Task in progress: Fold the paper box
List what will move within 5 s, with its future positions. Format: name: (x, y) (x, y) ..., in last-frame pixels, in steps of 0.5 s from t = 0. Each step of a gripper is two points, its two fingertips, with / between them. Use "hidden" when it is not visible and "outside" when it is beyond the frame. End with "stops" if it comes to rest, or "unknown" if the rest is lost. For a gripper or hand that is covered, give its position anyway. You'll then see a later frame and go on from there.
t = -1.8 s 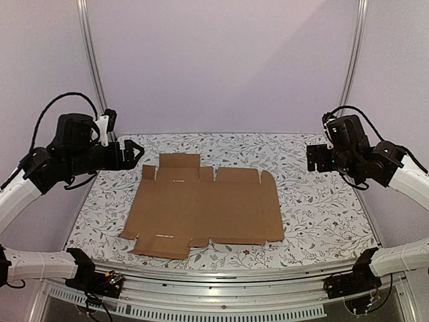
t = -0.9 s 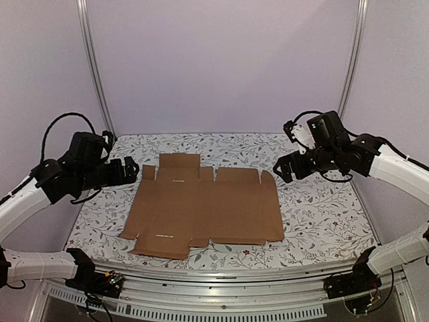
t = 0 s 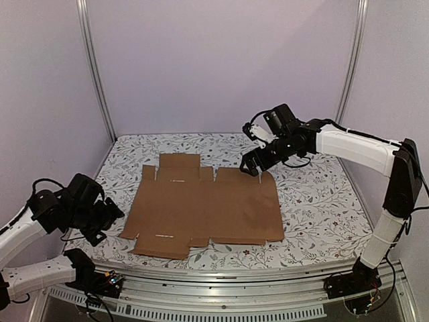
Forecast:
brown cardboard box blank: (200, 205) (200, 205) (200, 205) (200, 205) (203, 212) (212, 204) (222, 193) (216, 199) (214, 211) (215, 215) (213, 216)
robot's left gripper: (107, 235)/(124, 215) (118, 247)/(131, 227) (126, 243)/(133, 230) (127, 238)/(130, 231) (127, 228)/(127, 227) (133, 192)/(133, 192) (155, 157)/(155, 157) (163, 159)/(163, 159) (156, 155)/(156, 155) (165, 167)/(165, 167) (162, 163)/(162, 163)
robot's right gripper: (242, 169)/(261, 158) (247, 179)/(266, 167) (249, 181)/(268, 168) (249, 180)/(268, 167) (249, 179)/(268, 166) (255, 166)/(276, 153) (265, 149)/(286, 135) (255, 146)/(271, 124) (241, 147)/(251, 119) (232, 154)/(235, 124) (219, 152)/(217, 128)

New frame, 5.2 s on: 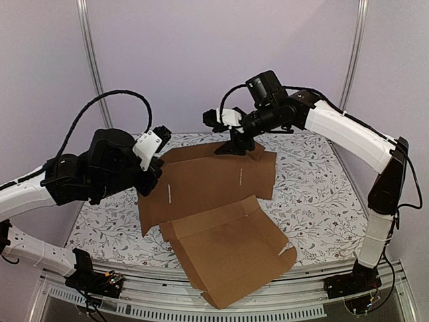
brown cardboard box blank: (212, 215) (212, 216) (210, 216) (215, 208) (219, 216) (213, 215) (207, 211) (207, 212) (208, 210) (202, 200) (199, 203)
robot's left gripper: (162, 163)/(162, 163) (163, 163)/(163, 163) (155, 156)/(169, 167) (145, 148)/(170, 163) (162, 148)/(162, 148) (169, 151)/(169, 151) (180, 157)/(180, 157) (172, 158)/(172, 158) (158, 185)/(159, 185) (151, 185)/(152, 185) (142, 174)/(143, 174)
robot's right gripper: (216, 153)/(214, 132) (213, 156)/(212, 148) (213, 152)/(213, 152) (224, 146)/(224, 146) (227, 155)/(227, 155) (225, 154)/(225, 154) (220, 151)/(220, 151) (222, 152)/(222, 152) (228, 153)/(228, 153) (233, 144)/(233, 144) (232, 149)/(232, 149)

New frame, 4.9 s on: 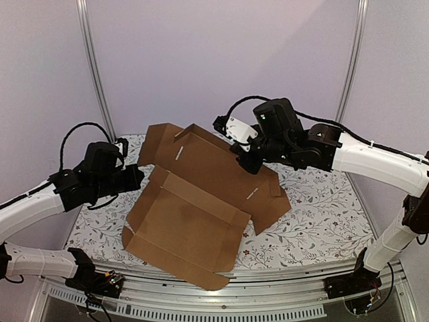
brown cardboard box blank: (200, 203) (198, 200) (196, 199) (195, 199) (196, 198) (197, 201) (199, 206) (205, 212) (210, 217) stops
robot's left gripper: (142, 175)/(143, 175) (141, 172)/(143, 172) (137, 169)/(139, 169) (139, 168)/(141, 168) (152, 168)/(152, 168) (166, 170)/(166, 170) (169, 175)/(169, 175) (169, 185)/(169, 185) (165, 182)/(165, 182) (169, 183)/(169, 183) (174, 188)/(174, 188)
robot's right gripper: (232, 148)/(232, 148) (235, 145)/(235, 145) (235, 147)/(235, 146) (234, 147)/(234, 147) (235, 147)/(235, 147) (232, 152)/(232, 152) (234, 153)/(234, 153) (239, 155)/(239, 155) (241, 159)/(241, 159) stops

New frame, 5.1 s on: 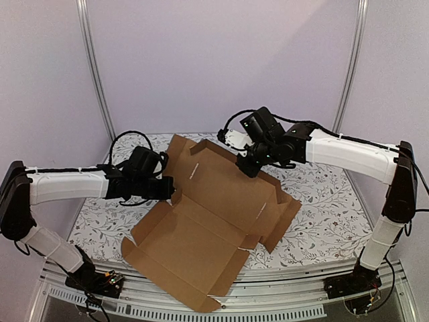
brown cardboard box blank: (208, 218) (209, 220) (210, 223) (212, 225) (228, 238) (234, 241) (233, 240) (234, 236) (238, 234) (240, 235) (241, 235)
robot's left gripper: (174, 190)/(174, 190) (181, 201)/(181, 201) (184, 209)/(184, 209) (168, 181)/(168, 181) (141, 181)/(141, 181) (159, 196)/(159, 196) (178, 191)/(178, 191) (180, 195)/(180, 195) (181, 198)/(182, 198) (188, 194)/(188, 194) (193, 200)/(197, 200)
robot's right gripper: (240, 160)/(240, 160) (240, 161)/(240, 161) (242, 165)/(242, 165) (242, 165)/(242, 165) (238, 175)/(238, 175) (236, 174)/(236, 174) (233, 177)/(233, 177) (231, 171)/(231, 171) (233, 170)/(233, 170) (237, 172)/(237, 172) (239, 172)/(239, 172)

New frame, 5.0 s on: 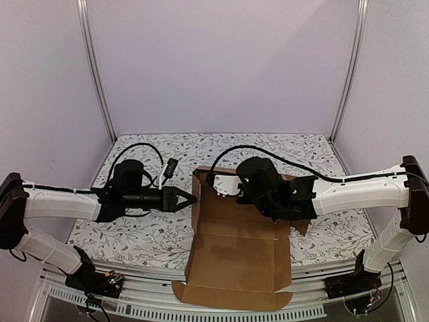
brown cardboard box blank: (241, 235) (242, 235) (243, 235) (243, 234) (242, 235) (239, 234) (237, 234) (232, 237) (229, 238) (225, 238) (224, 238)
robot's left gripper: (193, 200)/(196, 200) (194, 197)/(201, 199) (196, 196)/(205, 198) (199, 193)/(209, 196) (200, 191)/(211, 194) (199, 192)/(211, 195) (193, 198)/(205, 201) (186, 198)/(198, 203) (184, 201)/(196, 206) (178, 201)/(191, 205) (181, 199)/(194, 203)
robot's right gripper: (239, 172)/(239, 172) (241, 171)/(241, 171) (242, 172)/(242, 172) (245, 172)/(245, 172) (245, 171)/(245, 171) (245, 172)/(245, 172) (241, 173)/(241, 173) (236, 176)/(236, 176) (231, 179)/(231, 179) (227, 180)/(227, 180) (225, 181)/(225, 181)

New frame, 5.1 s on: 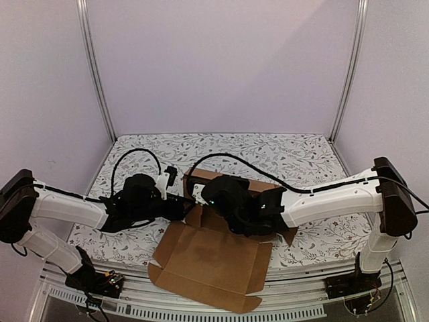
robot's left gripper: (182, 199)/(195, 203) (180, 199)/(195, 202) (182, 199)/(197, 202) (187, 199)/(190, 200) (184, 194)/(199, 197) (189, 193)/(194, 194) (187, 194)/(202, 197) (188, 195)/(202, 198) (189, 195)/(204, 201) (191, 198)/(207, 206) (194, 202)/(200, 205)

